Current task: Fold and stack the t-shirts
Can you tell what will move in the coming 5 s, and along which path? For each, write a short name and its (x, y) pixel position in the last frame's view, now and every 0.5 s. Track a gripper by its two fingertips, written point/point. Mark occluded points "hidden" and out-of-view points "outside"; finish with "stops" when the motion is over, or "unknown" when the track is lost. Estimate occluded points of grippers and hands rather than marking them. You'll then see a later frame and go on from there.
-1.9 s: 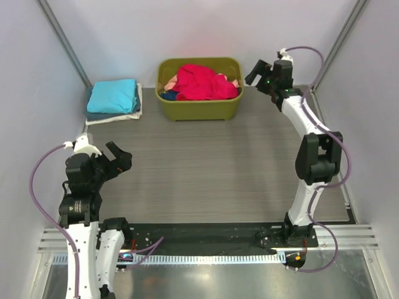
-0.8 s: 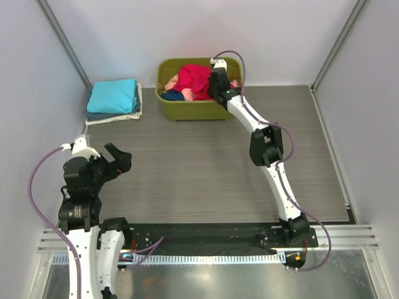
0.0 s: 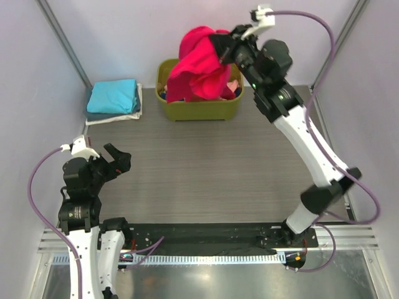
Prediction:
red t-shirt: (199, 67) (224, 129) (228, 131) (229, 132) (229, 132) (235, 132) (256, 139) (285, 150) (277, 158) (271, 158) (269, 158)
robot's left gripper: (110, 163)/(129, 153) (115, 162)/(134, 153) (122, 162)/(142, 155) (122, 162)/(142, 155) (122, 162)/(142, 155) (122, 162)/(142, 155) (122, 162)/(142, 155) (122, 163)/(142, 155) (150, 151)/(170, 146) (204, 150)/(222, 148) (222, 142)/(234, 139)
robot's right gripper: (213, 34)/(214, 34) (255, 135)/(277, 142) (202, 167)/(222, 166) (180, 163)/(199, 158) (202, 162)/(202, 162) (238, 126)/(238, 126) (310, 138)/(310, 138) (359, 147)/(359, 147) (334, 145)/(334, 145) (291, 159)/(291, 159) (285, 160)/(285, 160)

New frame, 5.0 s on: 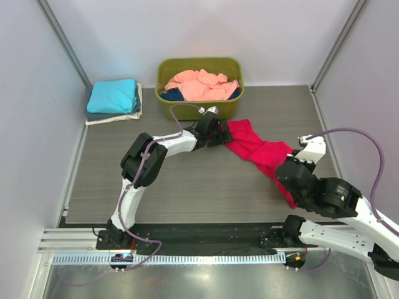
red t-shirt: (270, 158) (262, 160) (219, 170) (206, 177) stops
olive green laundry bin: (199, 88) (199, 88) (199, 88) (199, 88) (199, 88) (199, 88) (203, 88) (244, 87) (278, 91) (282, 91) (294, 91)
robot's left gripper: (222, 142)/(234, 139) (223, 144)/(223, 144) (163, 138)/(163, 138) (143, 177)/(154, 172) (127, 165)/(147, 159) stops
robot's right gripper: (285, 160)/(285, 160) (289, 158)/(289, 158) (297, 144)/(297, 144) (261, 160)/(271, 160) (222, 129)/(244, 129) (228, 86)/(248, 90) (241, 92)/(242, 93) (291, 93)/(293, 94) (317, 65)/(335, 78) (200, 95)/(219, 99) (226, 105)/(243, 109)

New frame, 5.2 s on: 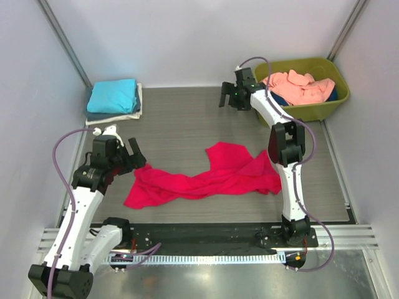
red t-shirt: (206, 178) (206, 178) (206, 178) (206, 178) (206, 178) (206, 178) (206, 178) (204, 175) (204, 175) (204, 174) (200, 164)
robot's left gripper: (126, 166)/(145, 159) (140, 185)/(142, 183) (139, 183)/(142, 180) (138, 182)/(140, 179) (140, 189)/(142, 186) (140, 186)/(143, 183) (139, 176)/(139, 176) (133, 167)/(133, 167) (131, 173)/(131, 173) (130, 170)/(130, 170) (99, 146)/(99, 146)
robot's right gripper: (219, 106)/(236, 108) (216, 127)/(235, 127) (225, 143)/(244, 143) (226, 145)/(245, 145) (227, 144)/(246, 145) (229, 147)/(248, 148) (255, 149)/(276, 155) (257, 164)/(273, 171) (254, 164)/(265, 169) (260, 161)/(260, 162) (294, 122)/(294, 122)

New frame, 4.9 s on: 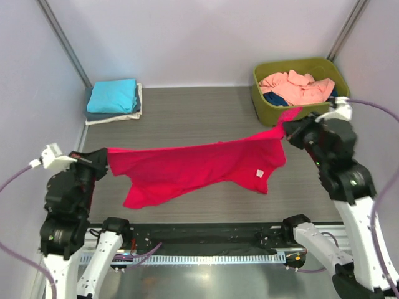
red t-shirt: (201, 164) (199, 167) (198, 174) (196, 182) (196, 184) (195, 174) (196, 145) stops
robot's left gripper: (105, 147)/(105, 147) (54, 151)/(54, 151) (94, 97)/(94, 97) (113, 141)/(130, 129) (124, 169)/(139, 155) (132, 165)/(143, 150) (131, 141)/(140, 127) (117, 167)/(127, 152) (121, 193)/(129, 178) (124, 183)/(125, 181) (127, 182)/(127, 182)
robot's right gripper: (286, 122)/(286, 122) (357, 130)/(357, 130) (283, 60)/(283, 60) (219, 103)/(238, 105) (230, 135)/(251, 138) (230, 147)/(249, 149) (228, 111)/(245, 115) (235, 119)/(254, 124) (243, 163)/(261, 170) (250, 178)/(267, 188) (244, 194)/(259, 202)

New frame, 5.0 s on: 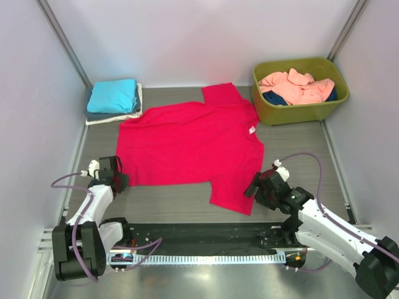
red t-shirt: (196, 145) (196, 145) (196, 145) (196, 139) (195, 131) (195, 128) (195, 128) (195, 128) (195, 128) (194, 128) (192, 134)
robot's left gripper: (126, 182)/(126, 182) (127, 181)/(127, 181) (129, 178)/(129, 178) (126, 162)/(126, 162) (127, 154)/(127, 154) (126, 144)/(126, 144) (115, 146)/(123, 131) (122, 179)/(130, 164) (122, 168)/(128, 154) (128, 157)/(128, 157) (113, 161)/(113, 161)
robot's right gripper: (245, 193)/(260, 201) (240, 205)/(249, 209) (250, 207)/(250, 207) (250, 170)/(250, 170) (248, 132)/(248, 132) (244, 109)/(244, 109) (237, 107)/(254, 112) (251, 150)/(267, 156) (252, 147)/(264, 154) (257, 148)/(257, 148) (262, 151)/(263, 151)

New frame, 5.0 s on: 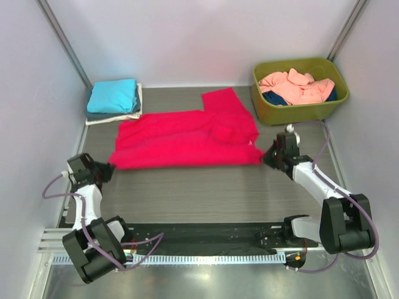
red t-shirt: (191, 135) (196, 148) (197, 152) (197, 152) (197, 152) (197, 152) (197, 152) (195, 154) (192, 157) (191, 160) (191, 162)
robot's left gripper: (114, 166)/(114, 166) (120, 182)/(120, 182) (103, 171)/(108, 151) (107, 167)/(120, 150) (109, 167)/(122, 150) (109, 167)/(122, 150) (109, 167)/(122, 151) (116, 149)/(129, 135) (124, 137)/(133, 130) (123, 131)/(133, 124) (125, 129)/(134, 123)
robot's right gripper: (263, 158)/(263, 158) (270, 171)/(271, 171) (265, 156)/(279, 165) (224, 94)/(240, 96) (222, 97)/(239, 97) (224, 98)/(237, 98) (227, 99)/(227, 99) (219, 110)/(219, 110) (223, 130)/(223, 130) (231, 136)/(231, 136) (241, 144)/(241, 144)

